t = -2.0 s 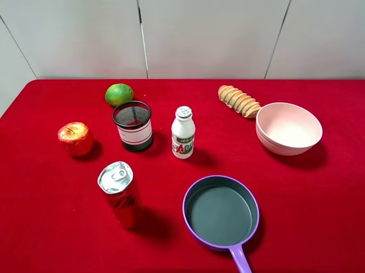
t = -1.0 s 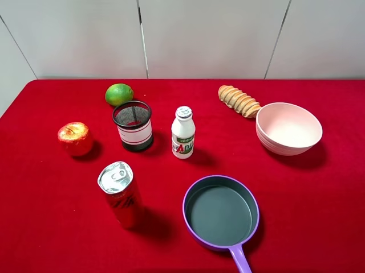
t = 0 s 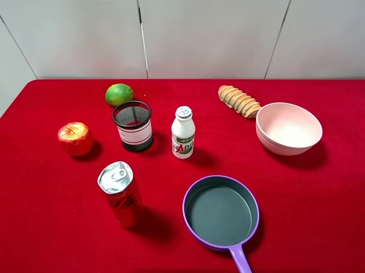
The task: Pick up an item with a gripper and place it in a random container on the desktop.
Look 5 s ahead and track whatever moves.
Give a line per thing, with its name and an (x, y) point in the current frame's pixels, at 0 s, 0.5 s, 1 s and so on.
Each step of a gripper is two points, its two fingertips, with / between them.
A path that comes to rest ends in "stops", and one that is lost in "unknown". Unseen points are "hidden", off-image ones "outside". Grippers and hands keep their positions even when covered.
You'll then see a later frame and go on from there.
black robot gripper: outside outside (342, 96)/(351, 88) (279, 102)/(287, 92) (216, 109)/(222, 96) (181, 119)/(192, 102) (165, 132)/(183, 110) (165, 141)/(183, 116) (167, 148)/(185, 122) (166, 154)/(186, 126) (165, 153)/(183, 129)

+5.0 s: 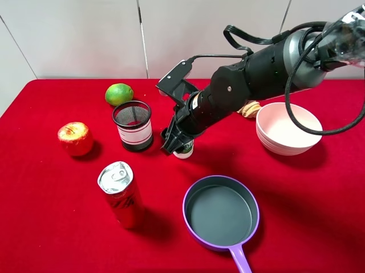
white AD milk bottle: (183, 134) (181, 136) (181, 136) (183, 136) (189, 132) (207, 117) (209, 89) (188, 69) (155, 59) (134, 73) (127, 90)
black robot gripper: (165, 153)/(184, 129) (164, 150)/(180, 132) (164, 150)/(180, 132) (165, 150)/(182, 132) (170, 144)/(188, 126) (187, 124)/(206, 108) (190, 88)/(209, 75) (168, 70)/(188, 58) (134, 61)/(154, 49) (114, 76)/(133, 63) (109, 94)/(126, 81)

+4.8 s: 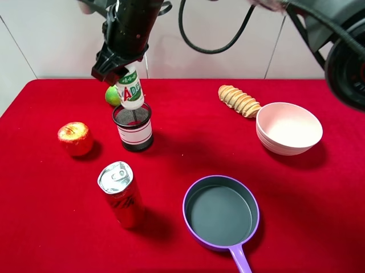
white AD milk bottle: (128, 81) (126, 99) (127, 102) (127, 106) (134, 110) (138, 111) stops
black robot gripper: (109, 85)/(127, 72) (108, 104)/(125, 90) (109, 107)/(126, 93) (110, 110)/(126, 96) (106, 115)/(133, 92) (103, 117)/(138, 89) (108, 117)/(141, 90) (126, 120)/(156, 91) (144, 123)/(172, 93) (172, 137)/(197, 102) (212, 163)/(236, 123)

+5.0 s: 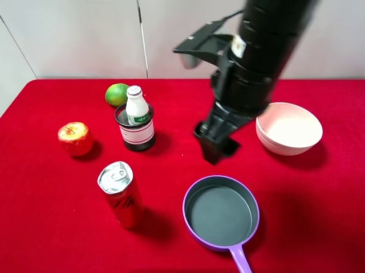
black robot gripper: (212, 163)/(236, 123) (246, 188)/(273, 141) (279, 209)/(314, 156) (311, 202)/(339, 155) (342, 196)/(364, 154) (362, 179)/(364, 143) outside outside outside outside outside

